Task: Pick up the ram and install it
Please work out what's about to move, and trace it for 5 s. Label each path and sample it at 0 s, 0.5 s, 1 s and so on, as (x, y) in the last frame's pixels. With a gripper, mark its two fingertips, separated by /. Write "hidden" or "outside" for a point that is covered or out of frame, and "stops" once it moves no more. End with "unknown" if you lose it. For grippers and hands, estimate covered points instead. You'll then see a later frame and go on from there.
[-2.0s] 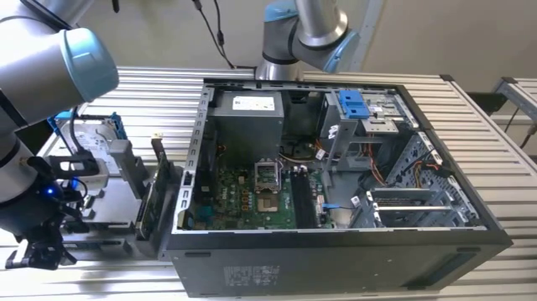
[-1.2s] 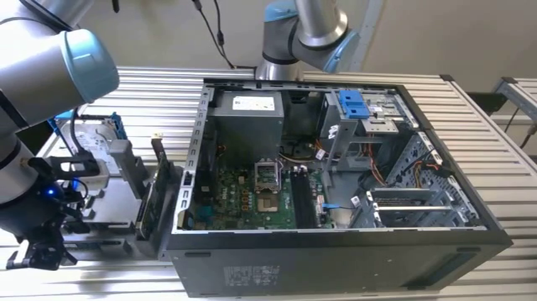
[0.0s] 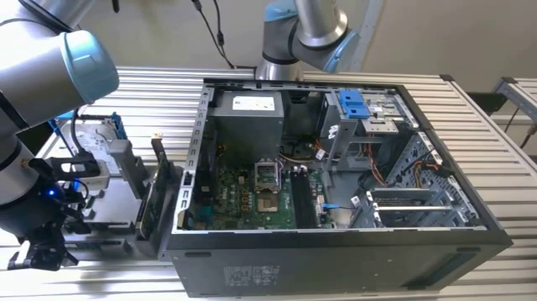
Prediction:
gripper: (85, 237)/(75, 267) (84, 241)/(77, 263) (84, 244)/(78, 261) (84, 243)/(78, 260) (84, 242)/(79, 259) (84, 244)/(80, 256) (83, 247)/(80, 254) stops

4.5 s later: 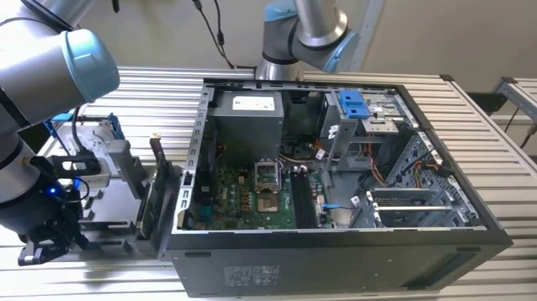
RAM stick: (81, 246) (81, 245) (80, 245) (80, 245) (79, 244) (77, 243) (75, 241) (73, 239) (71, 237) (68, 235) (67, 234)
gripper: (82, 249)/(81, 252) (82, 249)/(81, 251) (82, 249)/(81, 251) (82, 248)/(81, 251) (81, 247)/(80, 250) (79, 245)/(78, 248) (77, 244)/(76, 247) (76, 242)/(75, 245) (74, 241)/(73, 244) stops

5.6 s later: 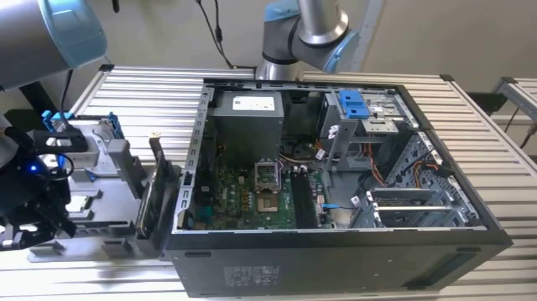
RAM stick: (65, 232) (65, 231) (64, 229) (63, 228) (62, 226) (62, 225) (61, 222) (62, 218) (61, 215) stops
gripper: (70, 236)/(69, 239) (69, 235)/(68, 238) (68, 234)/(67, 237) (67, 232)/(66, 235) (66, 231)/(65, 234) (64, 229)/(63, 231) (63, 226)/(62, 229) (62, 222)/(61, 225) (62, 219)/(61, 222) (60, 217)/(59, 220) (58, 216)/(56, 219)

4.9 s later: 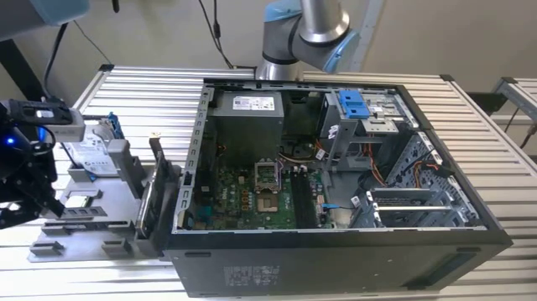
RAM stick: (59, 213) (57, 212) (55, 211) (54, 210) (53, 209) (52, 207) (50, 206) (49, 204) (47, 202) (44, 200) (41, 197)
gripper: (58, 216)/(57, 219) (56, 215)/(55, 218) (55, 214)/(53, 217) (53, 213)/(52, 216) (52, 213)/(51, 216) (51, 211)/(50, 214) (49, 210)/(48, 213) (48, 208)/(47, 211) (46, 207)/(45, 210) (44, 205)/(43, 208) (42, 202)/(40, 205)

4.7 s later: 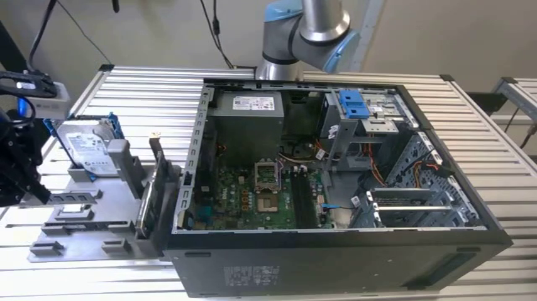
RAM stick: (43, 199) (40, 196) (36, 192) (33, 189) (29, 185) (26, 181) (22, 176) (18, 172) (14, 169) (11, 166) (8, 163)
gripper: (43, 204)/(42, 207) (40, 201)/(39, 204) (37, 197)/(36, 200) (33, 193)/(32, 196) (29, 189)/(28, 192) (25, 185)/(24, 188) (21, 181)/(19, 184) (17, 176)/(15, 180) (13, 172)/(11, 176) (10, 170)/(8, 173) (8, 167)/(6, 171)

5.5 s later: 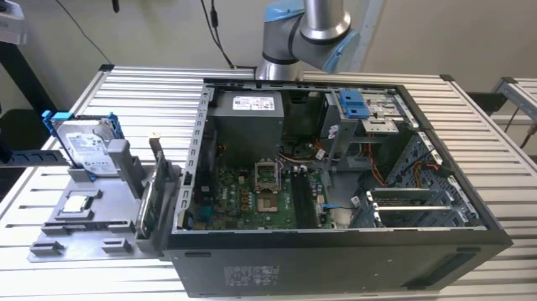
RAM stick: (6, 159) (6, 158) (6, 157) (7, 157) (9, 156) (15, 156) (20, 156) (27, 156) (35, 156) (44, 156) (52, 156)
gripper: (4, 164)/(2, 167) (1, 160)/outside (1, 160)/outside (1, 160)/outside (4, 160)/(2, 163) (10, 160)/(8, 163) (17, 160)/(15, 163) (24, 160)/(22, 163) (32, 160)/(30, 163) (40, 160)/(39, 163) (50, 160)/(48, 163)

